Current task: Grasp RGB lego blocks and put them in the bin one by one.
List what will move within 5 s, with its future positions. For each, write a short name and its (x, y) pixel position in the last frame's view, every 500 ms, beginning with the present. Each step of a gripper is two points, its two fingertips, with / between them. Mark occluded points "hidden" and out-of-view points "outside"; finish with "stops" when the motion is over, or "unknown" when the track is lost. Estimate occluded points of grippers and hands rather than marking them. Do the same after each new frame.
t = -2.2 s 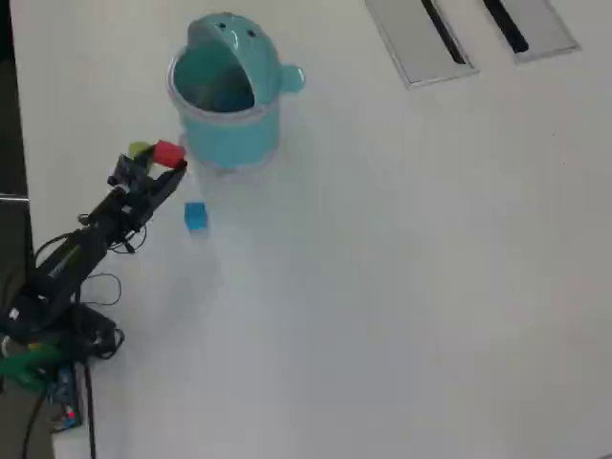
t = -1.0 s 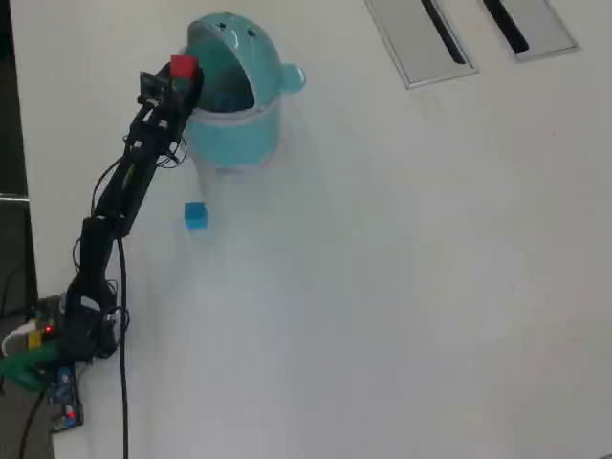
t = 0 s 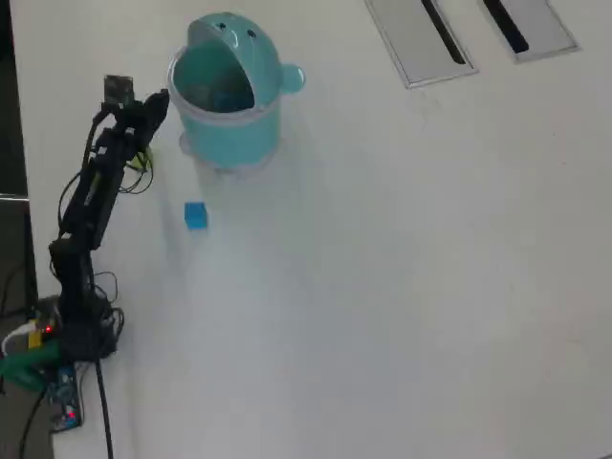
green lego block: (141, 156) (141, 156) (141, 156) (141, 156) (141, 156) (141, 156) (141, 156) (142, 153) (145, 144) (148, 124) (157, 80)
gripper: (137, 85)/(159, 87) (119, 119)/(141, 120) (111, 140)/(133, 139) (113, 152)/(135, 150) (121, 158)/(142, 156) (132, 156)/(152, 155) (134, 158)/(153, 157) (136, 155)/(152, 154) (137, 147)/(150, 147) (141, 126)/(156, 126) (151, 79)/(166, 81)

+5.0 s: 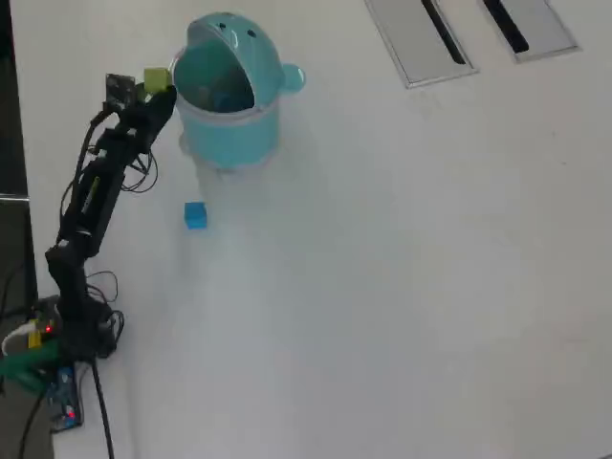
green lego block: (157, 80) (190, 79) hidden hidden hidden hidden hidden hidden hidden hidden hidden
gripper: (151, 79)/(166, 81) (185, 60)/(198, 62) (197, 66)/(214, 69) (196, 65)/(214, 69) (188, 65)/(208, 70) (184, 80)/(205, 86) (174, 112)/(195, 120) (174, 156)/(194, 166) (175, 176)/(195, 182) (175, 189)/(194, 194) (178, 196)/(197, 201)

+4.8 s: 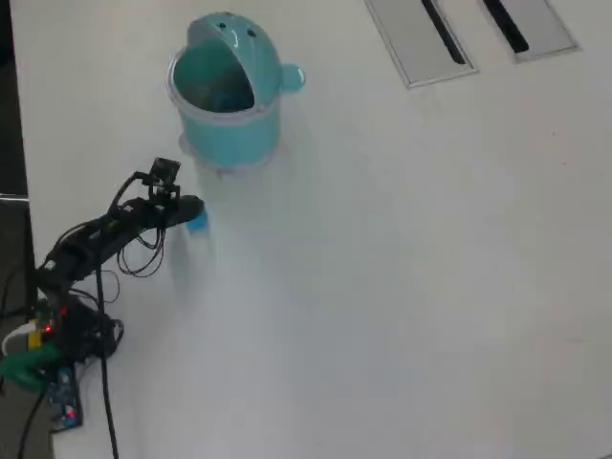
blue lego block: (196, 215) (196, 215) (199, 214) (195, 193) (192, 161) (192, 130) (194, 110) (197, 92) hidden hidden hidden
gripper: (176, 195)/(195, 199) (181, 202)/(200, 207) (193, 212)/(208, 216) (194, 197)/(206, 201) (180, 168)/(194, 174) (184, 120)/(198, 126) (194, 99)/(208, 105) (192, 79)/(206, 84) (190, 79)/(208, 83) (190, 90)/(208, 95) (187, 100)/(206, 108)

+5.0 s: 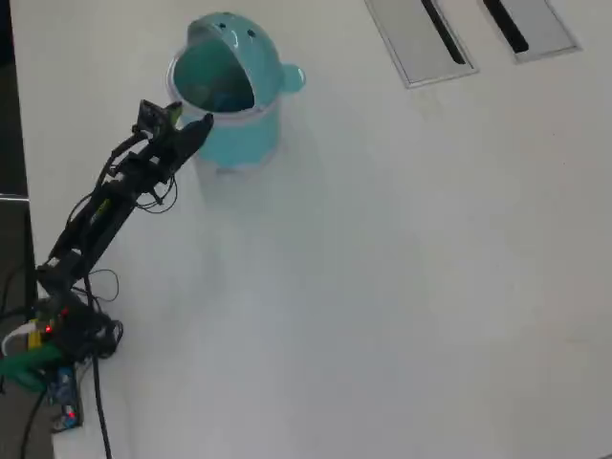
gripper: (187, 100)/(206, 108) (190, 113)/(209, 128) (188, 135)/(206, 154) (202, 181)/(216, 202) (207, 223)/(217, 242) (205, 258)/(208, 276) (203, 267)/(204, 283) (204, 280)/(200, 295) (202, 287)/(194, 301) (204, 292)/(193, 302) (204, 292)/(193, 302)

